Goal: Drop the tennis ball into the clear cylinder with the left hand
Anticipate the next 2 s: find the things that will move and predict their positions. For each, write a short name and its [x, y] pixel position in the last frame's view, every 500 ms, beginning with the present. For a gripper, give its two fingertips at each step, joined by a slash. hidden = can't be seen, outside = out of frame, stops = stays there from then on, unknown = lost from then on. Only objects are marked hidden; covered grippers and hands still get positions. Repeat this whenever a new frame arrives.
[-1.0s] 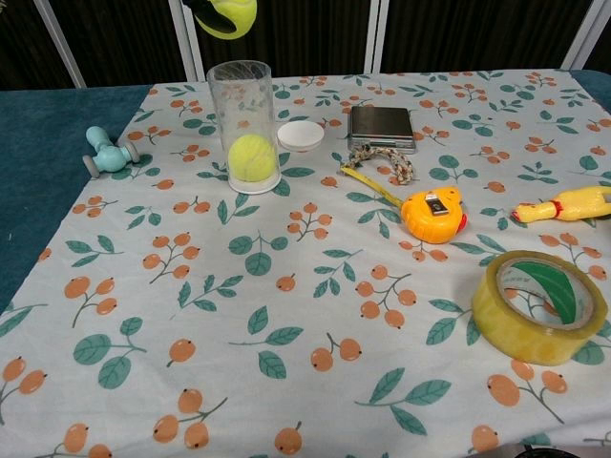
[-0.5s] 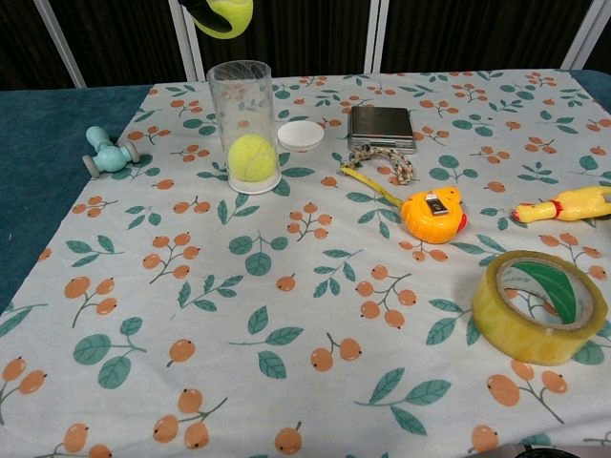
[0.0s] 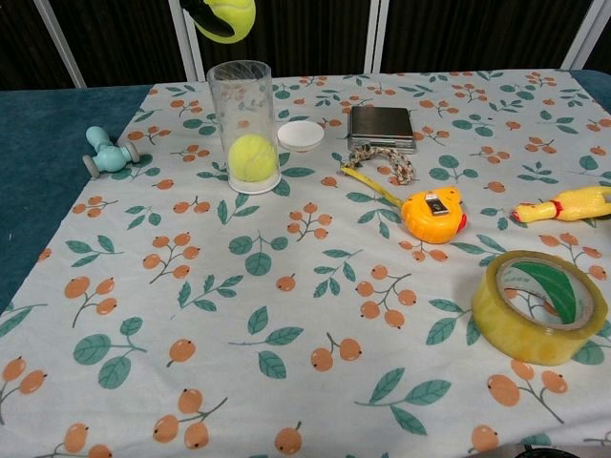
yellow tennis ball: [225, 13] [236, 80] [242, 111] stops
left gripper: [232, 33]/[236, 7] [229, 50]/[242, 3] [232, 31]/[248, 1] outside outside

